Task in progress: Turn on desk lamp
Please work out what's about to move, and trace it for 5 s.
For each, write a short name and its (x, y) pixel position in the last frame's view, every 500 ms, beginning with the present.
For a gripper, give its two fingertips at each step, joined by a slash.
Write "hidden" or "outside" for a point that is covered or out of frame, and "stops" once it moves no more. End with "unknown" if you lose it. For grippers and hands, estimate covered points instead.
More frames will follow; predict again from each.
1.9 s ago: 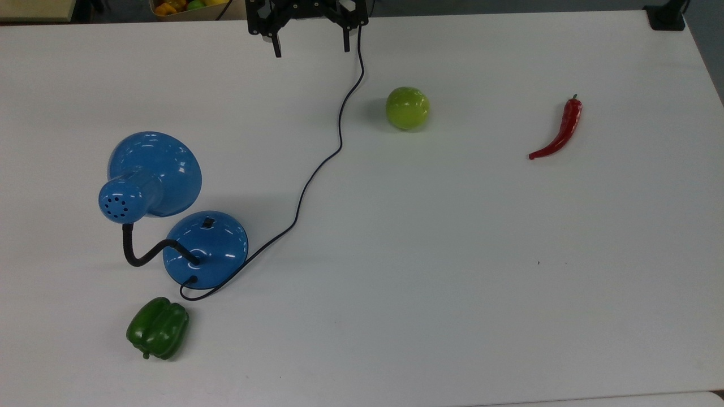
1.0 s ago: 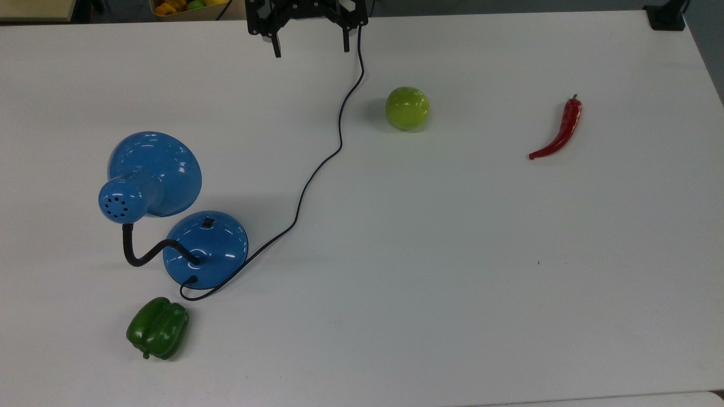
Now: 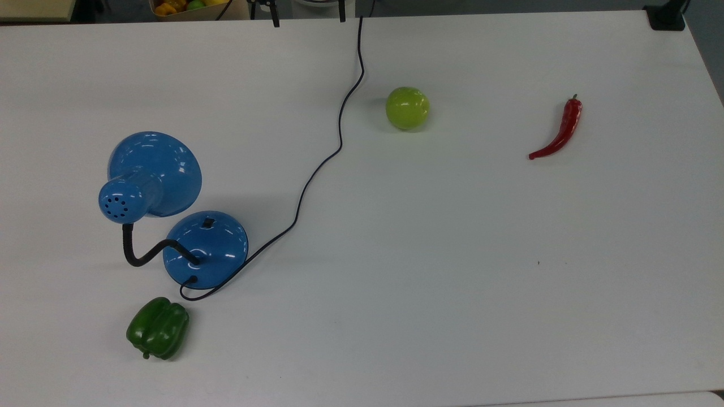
gripper: (279, 23)/(337, 18) (311, 29)/(323, 28) (317, 35)/(318, 35) (297, 51)/(298, 51) (266, 106)/(266, 106) (262, 133)/(262, 133) (247, 163)/(247, 163) (225, 189)/(225, 189) (213, 212)/(214, 212) (212, 220)/(212, 220) (203, 224)/(203, 224)

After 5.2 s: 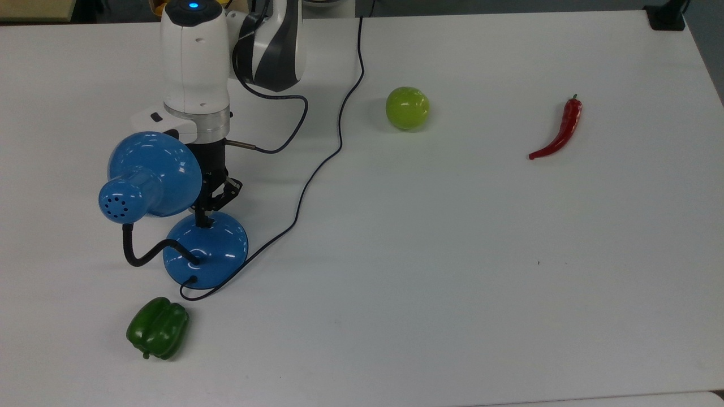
gripper: (203, 225)/(204, 225) (204, 225)/(204, 225) (204, 225)/(204, 225) (204, 225)/(204, 225) (204, 226)/(205, 226) (204, 227)/(205, 227) (205, 214)/(205, 214) (220, 158)/(222, 158) (205, 72)/(243, 78) (224, 5)/(280, 13) outside/(360, 11)

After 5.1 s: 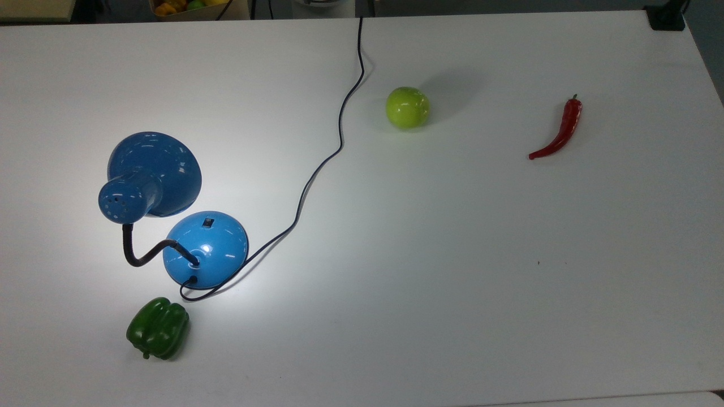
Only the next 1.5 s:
gripper: (310, 1)/(369, 11) (287, 17)/(351, 11) (286, 21)/(348, 13) (294, 23)/(356, 13)

